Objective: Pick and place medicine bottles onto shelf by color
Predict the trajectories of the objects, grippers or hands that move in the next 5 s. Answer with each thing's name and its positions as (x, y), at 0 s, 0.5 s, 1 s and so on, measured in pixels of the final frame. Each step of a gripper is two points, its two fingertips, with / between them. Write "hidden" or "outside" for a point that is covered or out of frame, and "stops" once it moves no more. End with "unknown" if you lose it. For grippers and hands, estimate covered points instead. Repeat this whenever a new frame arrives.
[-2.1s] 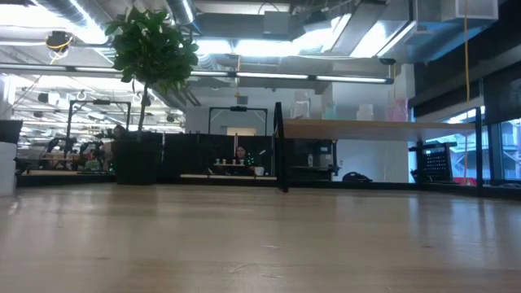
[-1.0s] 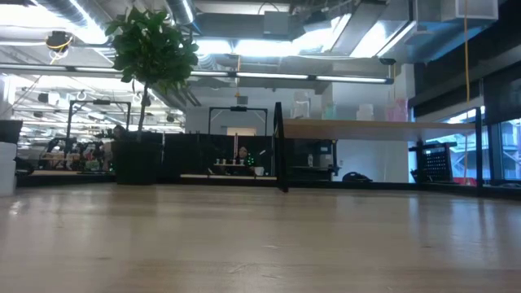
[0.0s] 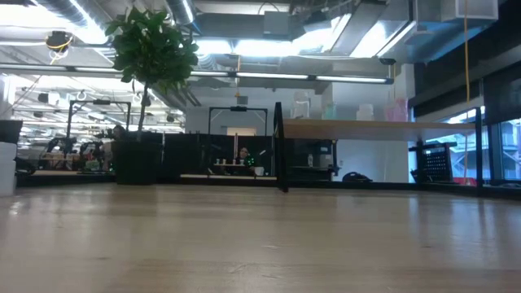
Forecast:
green translucent medicine bottle with white cap: hidden hidden hidden hidden hidden hidden hidden (177, 26) (248, 40) (300, 90) (300, 155)
left gripper: outside outside outside outside outside outside outside (195, 34)/(174, 34) (267, 47)/(247, 50) (322, 97)/(300, 99) (322, 168)/(301, 165)

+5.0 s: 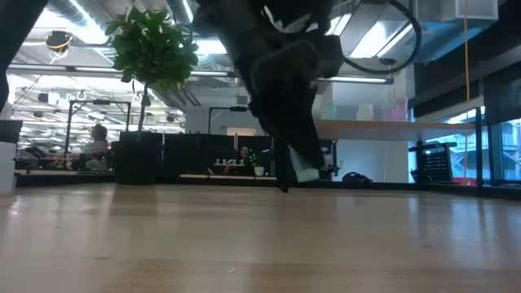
green translucent medicine bottle with white cap: (300, 155) (293, 163) (287, 171) (283, 177) stops
left gripper: (322, 168)/(301, 165) (313, 178)/(293, 174) (304, 188)/(285, 182) (297, 197)/(278, 188) (300, 196)/(276, 182) (312, 133)/(295, 132) (289, 65)/(279, 75) outside outside outside outside

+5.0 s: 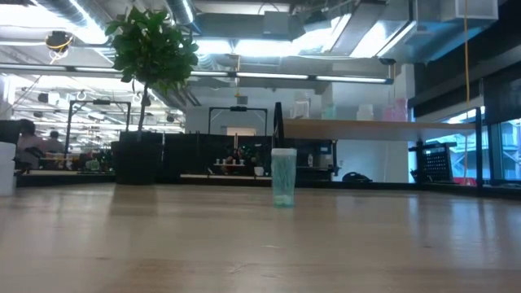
green translucent medicine bottle with white cap: (283, 177) (283, 177) (283, 177) (283, 177) (283, 177) (283, 177) (283, 177) (285, 172) (302, 119) (319, 66) (333, 34)
right gripper: outside outside outside (272, 135)/(297, 131) (269, 151)/(295, 145) (269, 177)/(301, 178) (274, 178)/(292, 181) (276, 172)/(291, 173) (295, 120)/(307, 121) (313, 68)/(323, 69) (329, 36)/(336, 37)

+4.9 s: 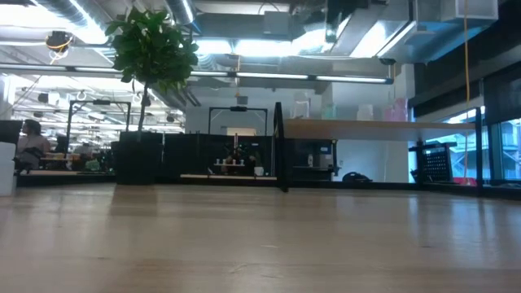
green translucent medicine bottle with white cap: (332, 24) (337, 74) (336, 100) (334, 103) stops
right gripper: (328, 26)/(335, 27) (332, 76)/(339, 77) (332, 103)/(343, 102) (331, 105)/(340, 103) (329, 107)/(340, 105) (329, 107)/(340, 106) (328, 107)/(339, 108) (327, 107)/(339, 110) (327, 101)/(339, 104) (320, 84)/(332, 88) (310, 46)/(324, 53)

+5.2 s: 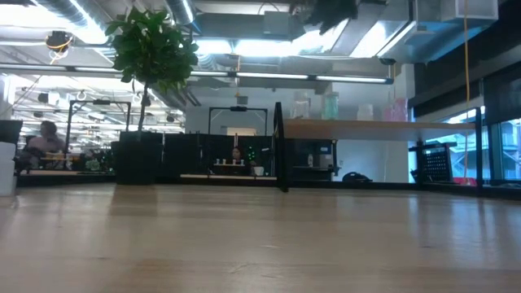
white medicine bottle: (2, 169) (2, 169) (2, 169) (2, 169) (2, 169) (2, 169) (2, 169) (41, 136) (90, 95) (183, 79) (264, 117)
left gripper: outside outside outside (36, 72)/(11, 75) (19, 125)/(3, 122) (12, 156)/(0, 152) (12, 172)/(0, 168) (52, 139)/(35, 138) (101, 95)/(79, 95) (195, 76)/(172, 81) (274, 114)/(252, 119)

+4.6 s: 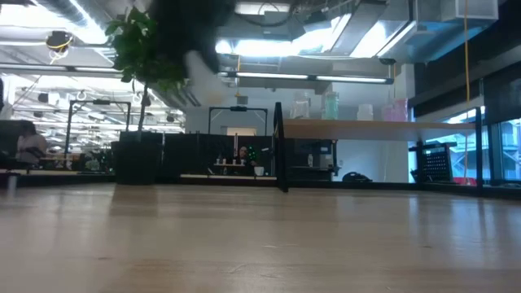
white medicine bottle: (204, 77) (279, 127) (266, 157) (261, 170) (263, 172) (263, 176) stops
left gripper: (216, 73)/(193, 80) (289, 125)/(267, 129) (275, 158)/(254, 155) (270, 171)/(249, 166) (273, 170)/(251, 167) (276, 168)/(248, 167) (279, 103)/(256, 115) outside outside outside outside

